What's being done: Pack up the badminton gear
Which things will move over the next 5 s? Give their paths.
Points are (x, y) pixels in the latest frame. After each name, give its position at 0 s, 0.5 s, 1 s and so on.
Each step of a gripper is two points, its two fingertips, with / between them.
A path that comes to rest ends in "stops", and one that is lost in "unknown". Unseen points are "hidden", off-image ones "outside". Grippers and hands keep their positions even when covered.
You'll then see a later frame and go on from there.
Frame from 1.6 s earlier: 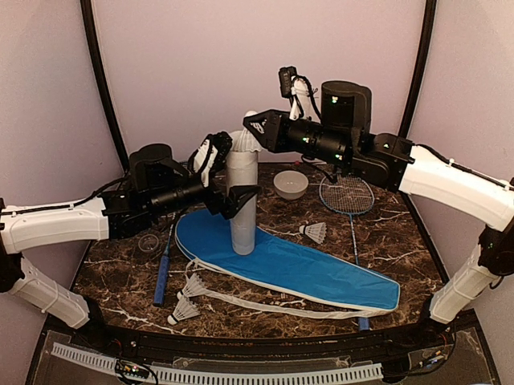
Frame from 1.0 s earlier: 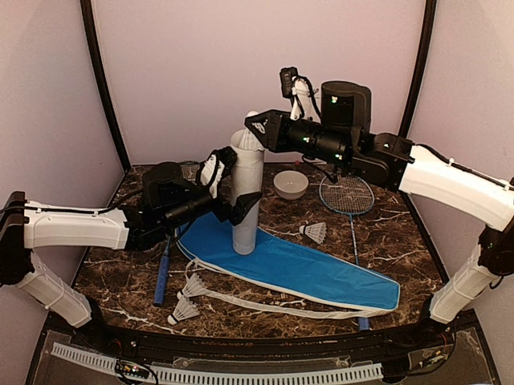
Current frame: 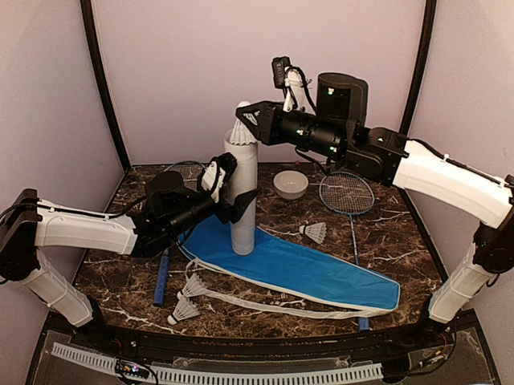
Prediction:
white shuttlecock tube: (242, 194) (242, 195) (243, 195) (244, 195) (244, 195) (244, 194) (243, 193) (244, 195) (245, 195) (249, 196) (257, 199)
white shuttlecock: (243, 127) (239, 127) (239, 128) (247, 128) (249, 126) (242, 128) (238, 128) (242, 130) (244, 130) (252, 133) (270, 140)
robot's left gripper: (236, 170)/(257, 191) (238, 172)/(258, 192) (238, 172)/(258, 192) (239, 172)/(258, 192) (239, 172)/(258, 192) (241, 172)/(260, 192) (240, 171)/(259, 190) (240, 171)/(259, 191) (242, 172)/(260, 192) (245, 173)/(263, 194) (255, 177)/(269, 201)
robot's right gripper: (238, 112)/(246, 112) (231, 107)/(239, 107) (237, 114)/(245, 113) (243, 115)/(251, 114) (247, 112)/(256, 111) (232, 117)/(241, 115) (226, 117)/(235, 114) (236, 120)/(245, 118) (231, 126)/(252, 120) (231, 117)/(261, 111) (287, 101)/(311, 102)

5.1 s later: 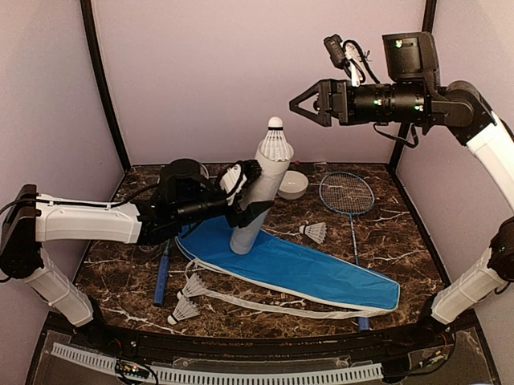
white shuttlecock tube: (260, 201) (270, 208) (271, 209) (271, 209) (270, 207) stops
white shuttlecock: (275, 142) (294, 163) (298, 164) (303, 162) (300, 157) (297, 155) (295, 153) (295, 151) (296, 151) (294, 161) (293, 160)
robot's left gripper: (260, 180)/(273, 205) (272, 192)/(282, 219) (274, 192)/(284, 219) (274, 192)/(285, 219) (274, 191)/(285, 218) (273, 190)/(285, 216) stops
robot's right gripper: (290, 106)/(313, 106) (289, 136)/(306, 133) (289, 146)/(296, 144) (303, 143)/(308, 141) (298, 137)/(304, 135) (288, 137)/(295, 135) (285, 134)/(292, 131) (288, 132)/(296, 130) (288, 132)/(296, 129) (287, 152)/(295, 148) (294, 146)/(312, 138)

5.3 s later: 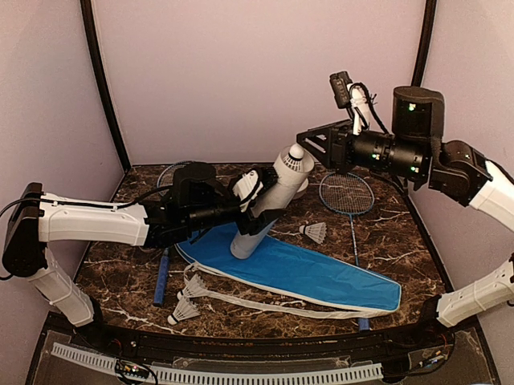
white shuttlecock tube: (269, 205) (268, 205) (262, 203) (256, 201) (253, 199) stops
white shuttlecock: (294, 159) (288, 168) (279, 164) (270, 159) (265, 156) (263, 155) stops
white shuttlecock: (314, 232) (314, 232) (314, 232) (314, 232) (314, 232) (316, 227) (320, 215) (324, 202) (325, 151) (293, 123) (270, 124)
robot's left gripper: (273, 188)/(285, 213) (272, 187)/(285, 213) (265, 185)/(279, 209) (253, 181)/(269, 203) stops
robot's right gripper: (298, 138)/(307, 134) (294, 157)/(299, 154) (308, 140)/(326, 135) (322, 172)/(341, 169) (304, 213)/(317, 205) (301, 233)/(311, 223) (302, 232)/(307, 226) (308, 203)/(314, 199) (318, 135)/(323, 134) (289, 93)/(293, 94) (259, 102)/(263, 104)

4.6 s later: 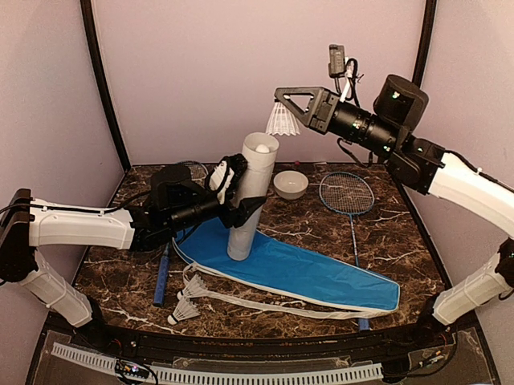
white shuttlecock: (282, 118) (265, 127) (263, 130) (262, 132) (262, 134) (260, 133) (258, 132) (256, 132) (255, 132) (264, 137) (265, 136)
robot's right gripper: (277, 93)/(280, 94) (259, 104)/(263, 106) (257, 107)/(263, 108) (253, 111)/(261, 110) (255, 112)/(263, 110) (253, 116)/(261, 112) (252, 118)/(260, 114) (242, 116)/(250, 113) (241, 117)/(250, 115) (256, 123)/(265, 120) (260, 123)/(270, 121)

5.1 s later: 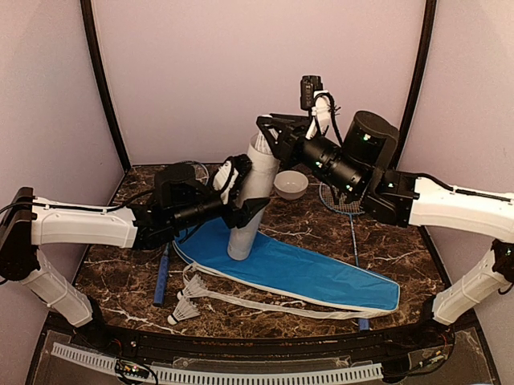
white shuttlecock tube: (252, 198) (251, 197) (250, 197) (250, 198) (256, 202) (264, 209) (266, 211) (266, 209) (265, 208) (263, 206) (261, 204)
white shuttlecock: (265, 136) (258, 134) (256, 134) (258, 137) (271, 144) (292, 161) (295, 165) (295, 160) (294, 156) stops
robot's left gripper: (253, 180)/(268, 201) (252, 181)/(268, 201) (251, 181)/(267, 202) (251, 181)/(266, 202) (256, 184)/(269, 207) (269, 194)/(278, 221) (271, 196)/(280, 223) (271, 196)/(280, 222) (269, 193)/(280, 219) (266, 190)/(278, 213) (265, 188)/(277, 210)
robot's right gripper: (258, 121)/(267, 118) (247, 119)/(256, 116) (246, 121)/(254, 117) (249, 136)/(273, 125) (283, 99)/(305, 98) (281, 145)/(298, 139) (281, 152)/(291, 147) (289, 142)/(295, 139) (282, 141)/(288, 138) (287, 142)/(294, 138) (286, 146)/(302, 137)

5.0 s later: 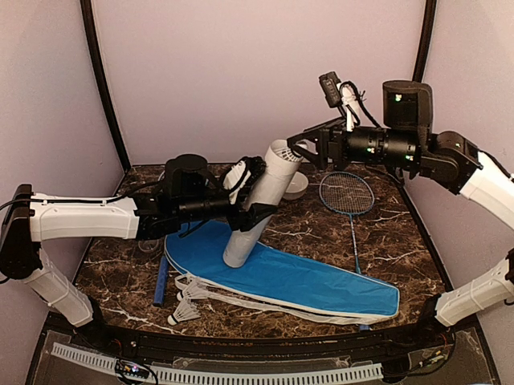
white shuttlecock tube: (261, 204) (260, 204) (259, 204) (259, 204) (242, 195) (218, 187) (208, 190) stops
white shuttlecock: (183, 312) (183, 312) (183, 312) (183, 312) (183, 312) (183, 312) (183, 312) (183, 312) (187, 315) (207, 307) (255, 254)
robot's left gripper: (264, 188)/(277, 211) (264, 188)/(277, 210) (264, 188)/(277, 210) (265, 188)/(277, 211) (243, 175)/(259, 193) (212, 160)/(229, 173) (205, 169)/(221, 182) stops
robot's right gripper: (288, 142)/(303, 135) (304, 132)/(306, 131) (296, 145)/(298, 144) (284, 151)/(287, 150) (303, 143)/(319, 135) (245, 261)/(260, 248) (187, 312)/(200, 299) (180, 316)/(189, 307) (184, 322)/(184, 321) (204, 315)/(204, 315) (298, 225)/(299, 225)

